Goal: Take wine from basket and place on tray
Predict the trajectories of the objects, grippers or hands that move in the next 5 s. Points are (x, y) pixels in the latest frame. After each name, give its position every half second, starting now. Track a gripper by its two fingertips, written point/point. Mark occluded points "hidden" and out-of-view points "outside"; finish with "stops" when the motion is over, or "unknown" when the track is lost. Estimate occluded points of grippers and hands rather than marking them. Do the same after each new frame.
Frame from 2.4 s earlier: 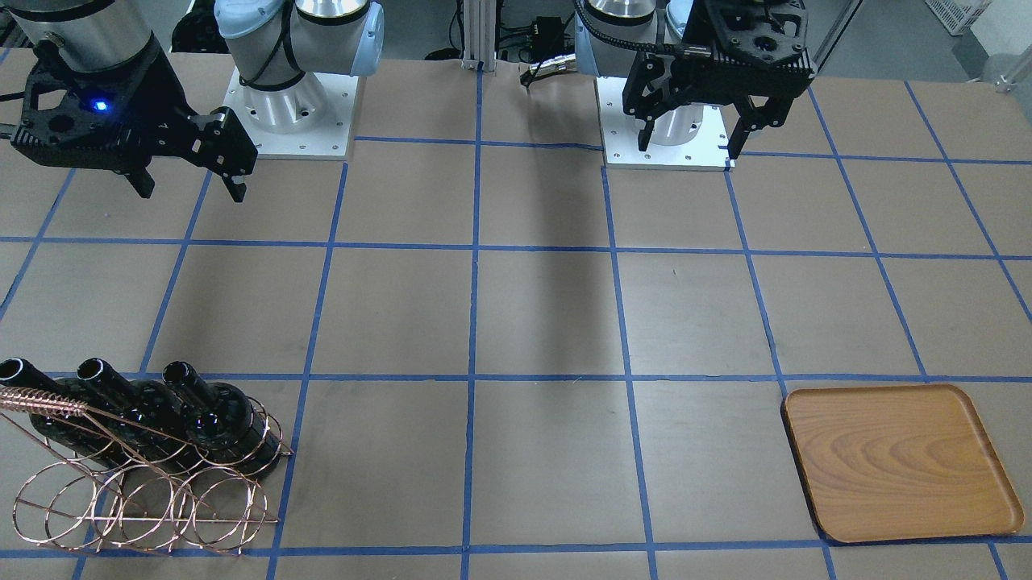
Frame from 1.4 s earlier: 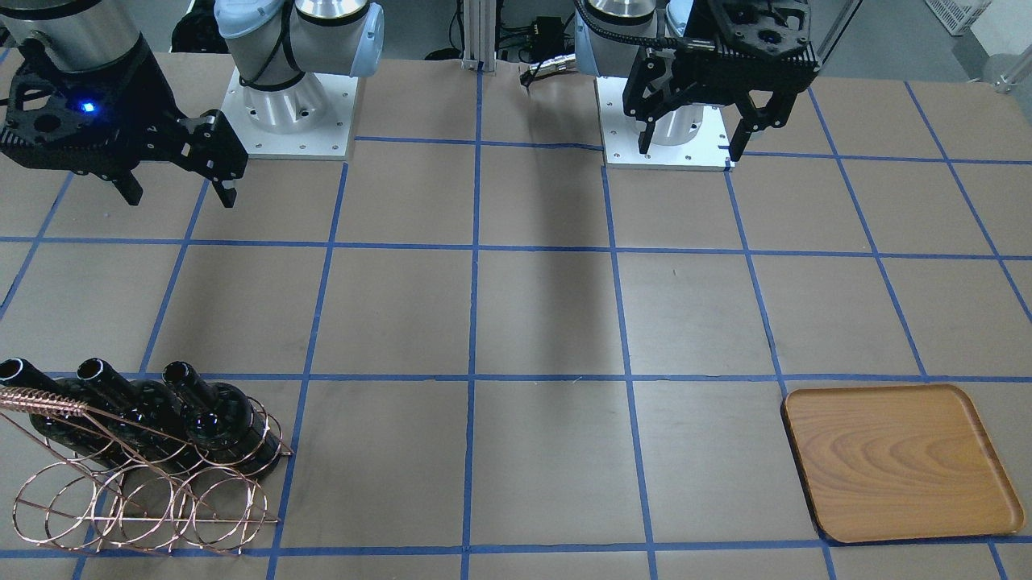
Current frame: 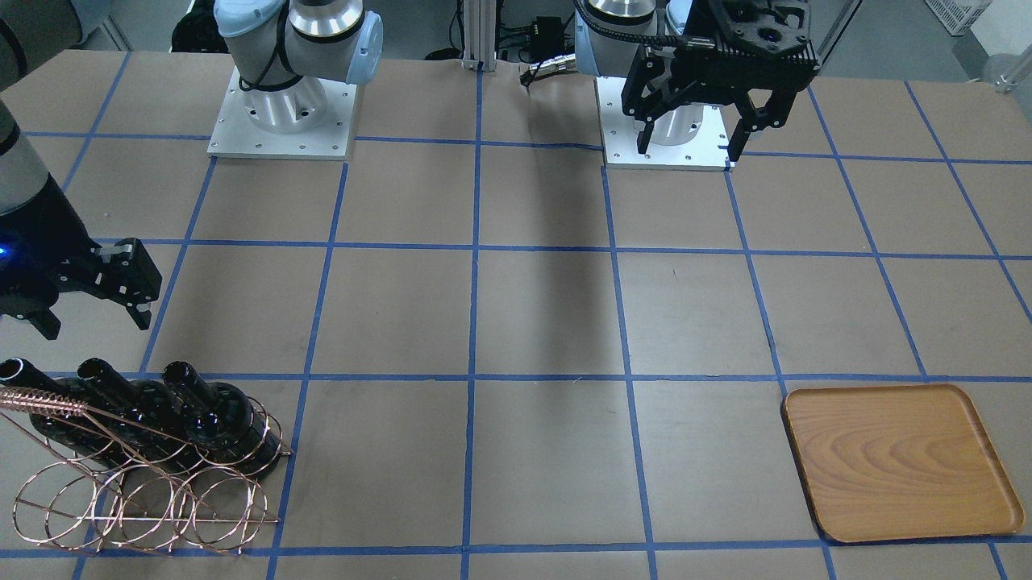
dark wine bottle: (139, 411) (139, 411) (139, 411) (139, 411) (139, 411) (139, 411) (139, 411) (136, 408) (124, 385) (127, 341) (178, 298)
robot's right gripper: (146, 320)/(58, 329) (127, 344)/(53, 354) (125, 366)/(52, 376) (128, 376)/(64, 384) (123, 386)/(73, 392) (126, 387)/(77, 393) (122, 386)/(91, 390) (113, 381)/(80, 385) (82, 351)/(46, 355) (78, 286)/(40, 290) (133, 236)/(97, 240)

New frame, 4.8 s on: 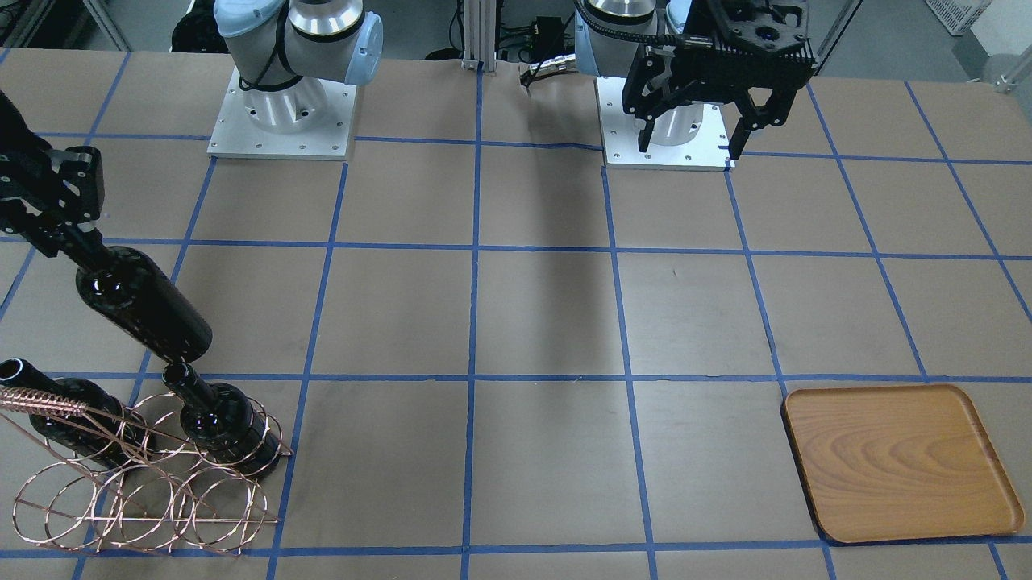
dark wine bottle: (139, 300) (250, 296) (361, 292) (472, 289) (527, 281) (554, 277) stops
robot's left gripper: (728, 156)/(646, 149) (733, 151)/(650, 145) (778, 141)/(696, 139) (820, 124)/(739, 124) (825, 123)/(745, 123) (830, 120)/(749, 121) (832, 117)/(751, 118) (827, 114)/(747, 115) (777, 116)/(703, 124) (692, 148)/(619, 157) (648, 202)/(578, 208)
robot's right gripper: (96, 248)/(60, 252) (235, 233)/(202, 234) (363, 237)/(333, 237) (475, 242)/(448, 240) (549, 238)/(524, 236) (560, 232)/(536, 230) (571, 228)/(530, 223) (565, 223)/(492, 215) (423, 247)/(341, 238) (317, 270)/(228, 262) (313, 250)/(224, 249)

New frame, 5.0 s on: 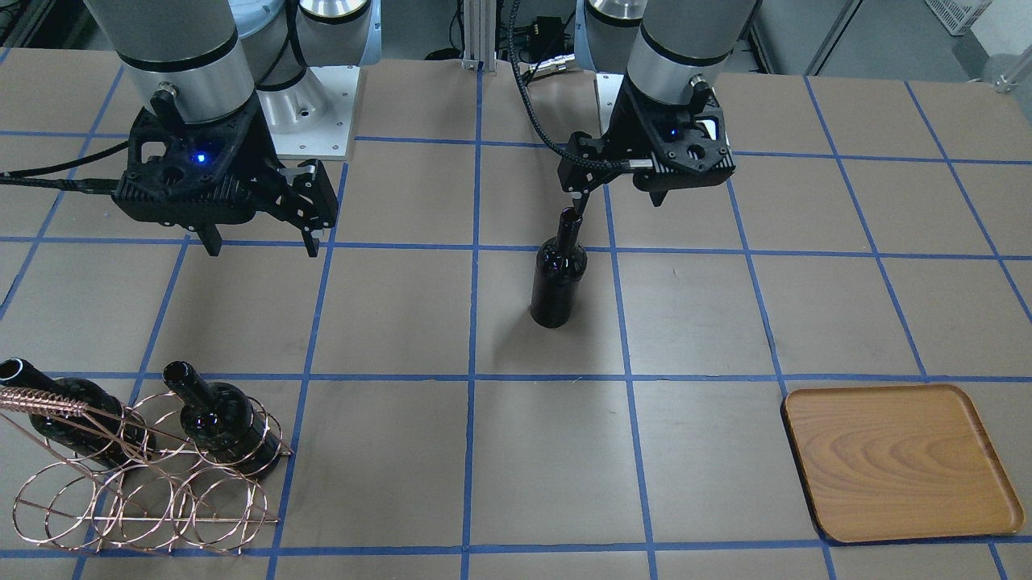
dark wine bottle: (558, 279) (558, 279) (558, 279) (557, 278) (557, 278) (588, 290) (669, 320) (775, 359) (882, 397) (929, 428) (941, 438)
robot's left gripper: (652, 200)/(582, 207) (610, 210)/(545, 214) (600, 227)/(537, 231) (594, 230)/(539, 233) (577, 230)/(555, 231) (588, 232)/(565, 233) (688, 265)/(663, 265) (810, 298)/(784, 300) (943, 340)/(916, 341) (995, 382)/(971, 383) (1003, 387)/(980, 389)
robot's right gripper: (313, 252)/(223, 251) (315, 242)/(226, 241) (316, 242)/(228, 241) (316, 243)/(228, 242) (313, 233)/(225, 232) (314, 228)/(226, 227) (313, 231)/(226, 230) (312, 229)/(224, 227) (310, 227)/(222, 226) (302, 229)/(213, 226) (310, 229)/(222, 227)

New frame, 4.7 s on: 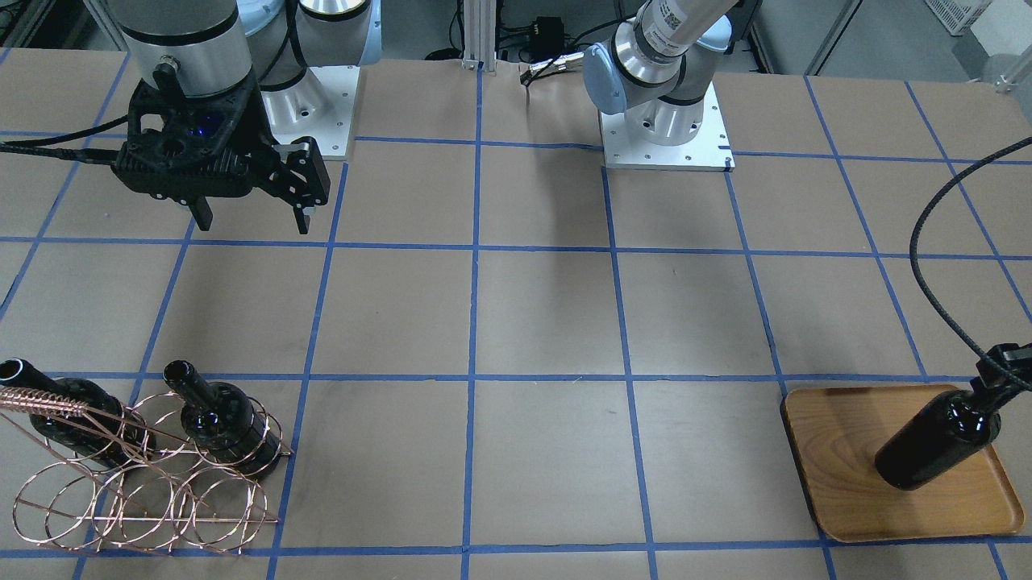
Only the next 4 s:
robot's left gripper: (1001, 386)/(977, 388) (1004, 387)/(980, 389) (999, 384)/(976, 386) (1009, 379)/(970, 382) (1020, 346)/(952, 348) (879, 281)/(796, 273) (718, 221)/(633, 203) (717, 193)/(633, 175) (743, 175)/(659, 160)
robot's right gripper: (303, 229)/(214, 225) (322, 228)/(236, 228) (332, 220)/(248, 222) (334, 217)/(250, 220) (335, 214)/(251, 217) (332, 207)/(247, 209) (325, 187)/(241, 188) (311, 184)/(227, 186) (308, 184)/(224, 185)

